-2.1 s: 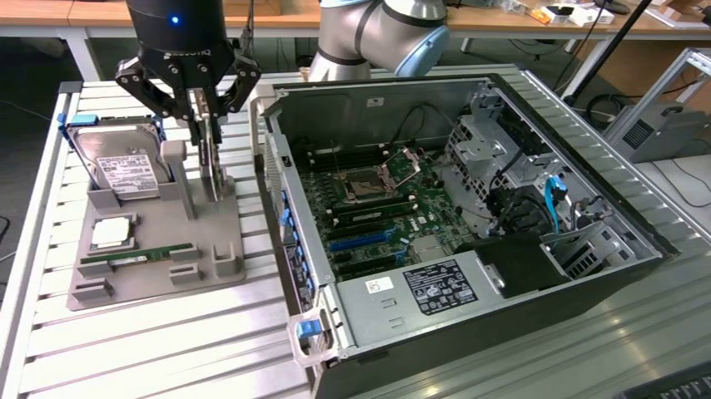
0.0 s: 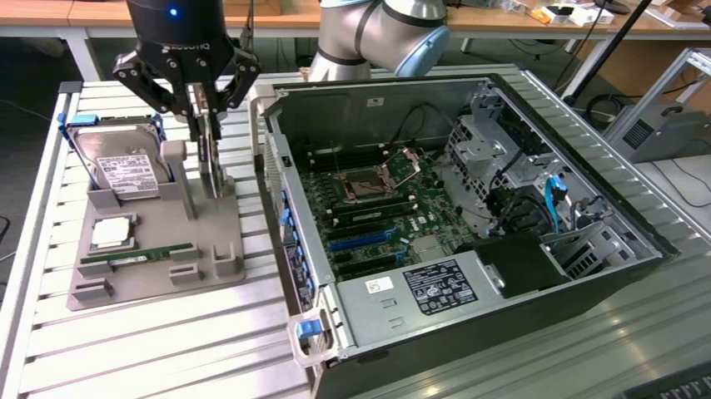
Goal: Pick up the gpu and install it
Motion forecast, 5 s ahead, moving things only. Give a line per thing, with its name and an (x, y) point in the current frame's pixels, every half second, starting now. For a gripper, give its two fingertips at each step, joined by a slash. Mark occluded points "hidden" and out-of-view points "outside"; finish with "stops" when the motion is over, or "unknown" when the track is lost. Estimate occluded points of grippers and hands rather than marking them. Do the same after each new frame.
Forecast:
graphics card: (206, 141) (206, 140) (205, 139) (204, 136) (204, 133) (203, 130) (203, 128) stops
gripper: (214, 134)/(198, 135) (213, 133)/(198, 134) (213, 132)/(198, 133) (213, 130)/(197, 132) (212, 126)/(196, 128) (212, 123)/(196, 125) (211, 121)/(195, 122) stops

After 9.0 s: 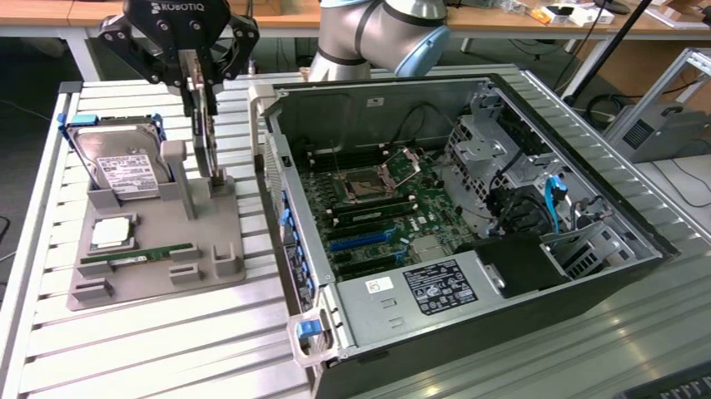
graphics card: (201, 115) (200, 113) (200, 111) (199, 110) (199, 108) (199, 106) (199, 104) (198, 102) (198, 99) stops
gripper: (209, 109)/(193, 111) (209, 108)/(192, 109) (209, 106)/(192, 107) (209, 104)/(192, 105) (208, 103)/(191, 104) (208, 100)/(191, 102) (207, 98)/(190, 99) (207, 96)/(190, 97) (207, 94)/(189, 95) stops

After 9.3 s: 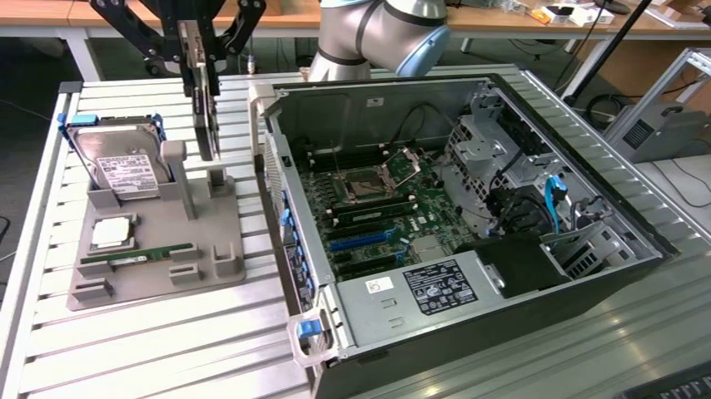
graphics card: (202, 93) (204, 94) (205, 94) (207, 95) (208, 95) (211, 96) (214, 97) (217, 98) stops
gripper: (211, 89)/(193, 90) (213, 90)/(195, 91) (214, 91)/(196, 92) (215, 91)/(197, 92) (216, 92)/(198, 93) (218, 92)/(200, 93) (222, 92)/(204, 93) (225, 93)/(207, 94) stops

